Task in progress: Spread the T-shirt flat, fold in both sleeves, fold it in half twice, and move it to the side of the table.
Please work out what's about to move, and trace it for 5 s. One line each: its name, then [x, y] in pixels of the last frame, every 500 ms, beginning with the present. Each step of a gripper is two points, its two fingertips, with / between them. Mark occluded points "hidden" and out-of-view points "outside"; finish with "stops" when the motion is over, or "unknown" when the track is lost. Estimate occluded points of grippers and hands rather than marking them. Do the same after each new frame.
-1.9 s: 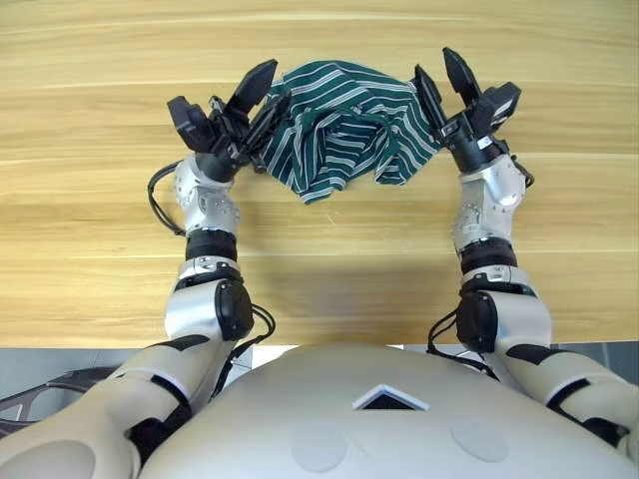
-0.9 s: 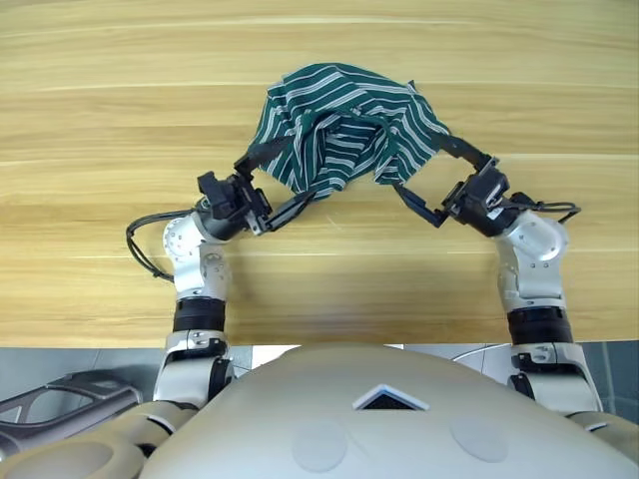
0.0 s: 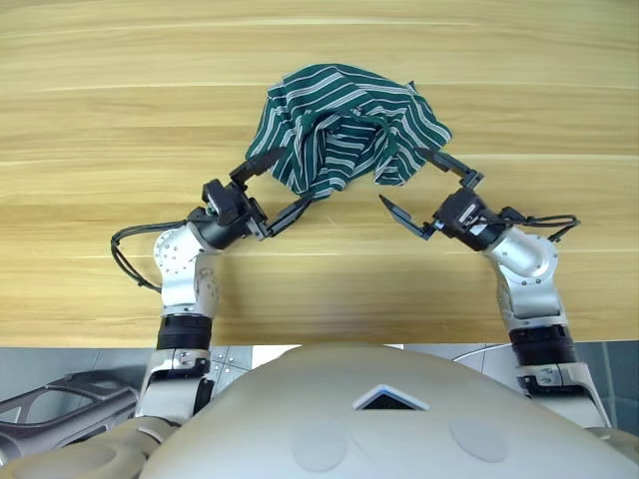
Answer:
green striped T-shirt: [346, 128] [346, 128] [346, 128] [346, 128] [346, 128] [346, 128] [346, 129] [353, 116] [371, 80] [376, 56] [371, 47]
left gripper: [286, 148]/[313, 196] [294, 166]/[319, 202] [281, 158]/[309, 190] [281, 154]/[310, 184] [282, 152]/[312, 181] [287, 158]/[310, 180] [293, 166]/[301, 174] [265, 95]/[268, 100] outside outside outside
right gripper: [414, 149]/[378, 194] [402, 181]/[378, 222] [386, 193]/[376, 212] [393, 184]/[381, 198] [392, 175]/[380, 187] [383, 169]/[374, 180] [379, 171]/[375, 176] [461, 120]/[456, 125] outside outside outside

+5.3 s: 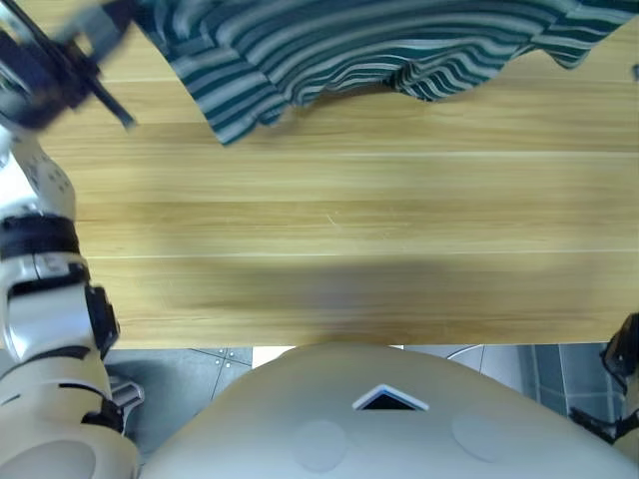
green striped T-shirt: [367, 42] [343, 160] [319, 278] hidden [365, 112] [363, 138] [363, 167] [366, 172] stops
left gripper: [137, 1]/[142, 8] outside outside outside [243, 182]/[245, 186] [250, 220]/[251, 224] [262, 268]/[261, 282] [238, 237]/[243, 276] [214, 160]/[226, 212] [236, 168]/[240, 200] [243, 180]/[244, 190]
right gripper: outside outside outside outside [461, 152]/[459, 158] [459, 204]/[458, 209] [458, 259]/[455, 271] [474, 253]/[464, 284] [496, 235]/[481, 277] [493, 235]/[475, 277] [492, 236]/[471, 278]

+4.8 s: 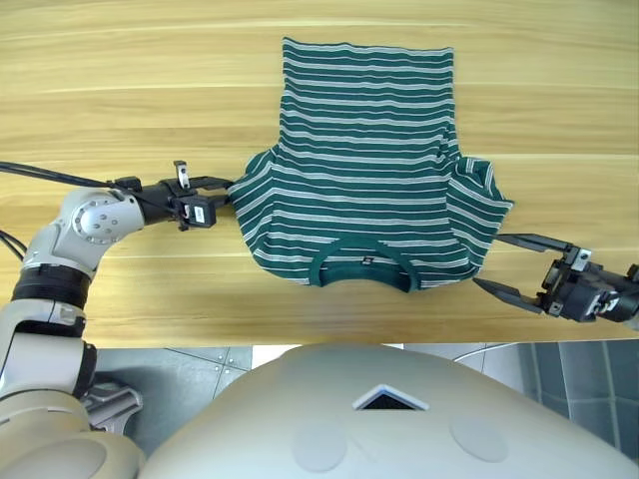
left gripper: [236, 183]/[238, 197] [255, 176]/[255, 181] [253, 182]/[253, 187] [258, 172]/[258, 177] [283, 172]/[283, 177] [302, 174]/[302, 178] [313, 177]/[313, 181] [325, 181]/[325, 185] [325, 157]/[325, 176] [322, 126]/[321, 164] [318, 96]/[318, 153]
right gripper: [492, 237]/[472, 278] [491, 235]/[470, 277] [483, 233]/[464, 277] [478, 235]/[459, 279] [469, 236]/[451, 280] [458, 241]/[441, 286] [454, 241]/[438, 287] [450, 242]/[434, 287] stops

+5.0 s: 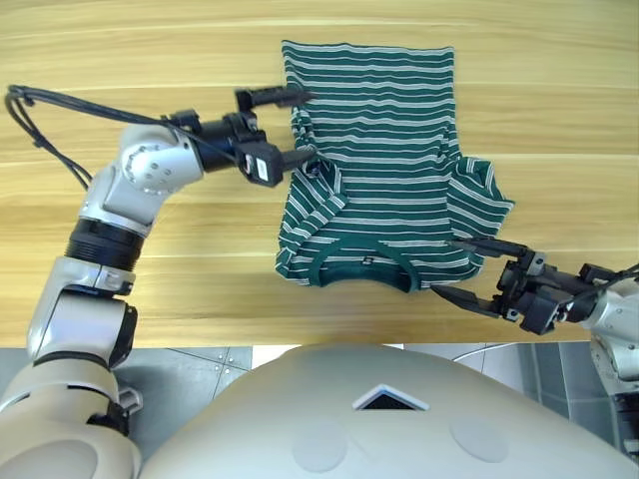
left gripper: [318, 96]/[318, 153] [299, 51]/[304, 130] [297, 46]/[303, 121] [299, 62]/[303, 132] [299, 70]/[302, 138] [282, 64]/[286, 133] [261, 40]/[269, 113] [256, 45]/[267, 118] [261, 71]/[277, 141] [266, 81]/[279, 149] [267, 84]/[280, 150]
right gripper: [446, 242]/[430, 286] [449, 208]/[428, 254] [443, 209]/[421, 253] [441, 209]/[420, 255] [438, 209]/[416, 254] [438, 200]/[416, 243] [438, 197]/[418, 238] [467, 190]/[447, 228] [516, 181]/[496, 215] [508, 171]/[495, 204] [494, 191]/[491, 202]

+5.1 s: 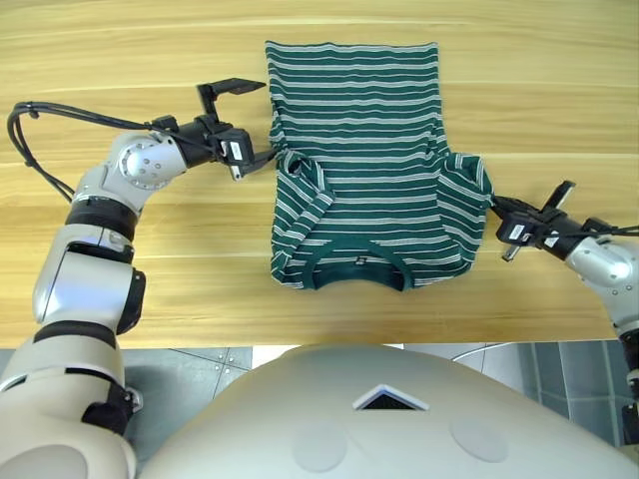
left gripper: [267, 84]/[281, 150] [267, 82]/[282, 149] [270, 85]/[283, 151] [272, 87]/[284, 153] [272, 89]/[285, 154] [274, 95]/[287, 158] [275, 99]/[287, 161] [275, 101]/[287, 163] [275, 102]/[287, 164] [252, 73]/[276, 142] [197, 0]/[251, 84]
right gripper: [492, 197]/[490, 203] [493, 184]/[491, 190] [446, 178]/[445, 184] [411, 184]/[411, 190] [400, 184]/[397, 197] [434, 155]/[416, 192] [480, 153]/[449, 207] [466, 174]/[438, 229] [451, 194]/[427, 251] [459, 191]/[430, 252] [502, 151]/[454, 220]

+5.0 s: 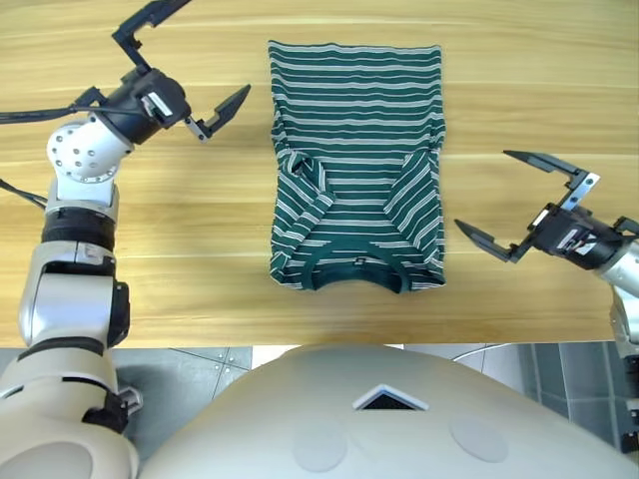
green striped T-shirt: [357, 167] [357, 168] [356, 169] [356, 169] [356, 169] [360, 178] [365, 192] [367, 198] [367, 199] [367, 200] [352, 216]
left gripper: [197, 0]/[251, 84] [240, 147]/[256, 214] [269, 237]/[263, 288] [277, 244]/[273, 279] [286, 251]/[283, 269] [288, 262]/[284, 281] [282, 284]/[277, 304] [283, 287]/[278, 315] [288, 289]/[285, 313] [290, 301]/[290, 310] [280, 329]/[279, 334]
right gripper: [502, 151]/[454, 220] [479, 200]/[451, 261] [459, 235]/[445, 284] [444, 247]/[435, 282] [428, 259]/[425, 279] [432, 276]/[432, 285] [440, 292]/[442, 301] [440, 295]/[444, 306] [437, 293]/[441, 303] [435, 292]/[440, 302] [439, 304]/[444, 313]

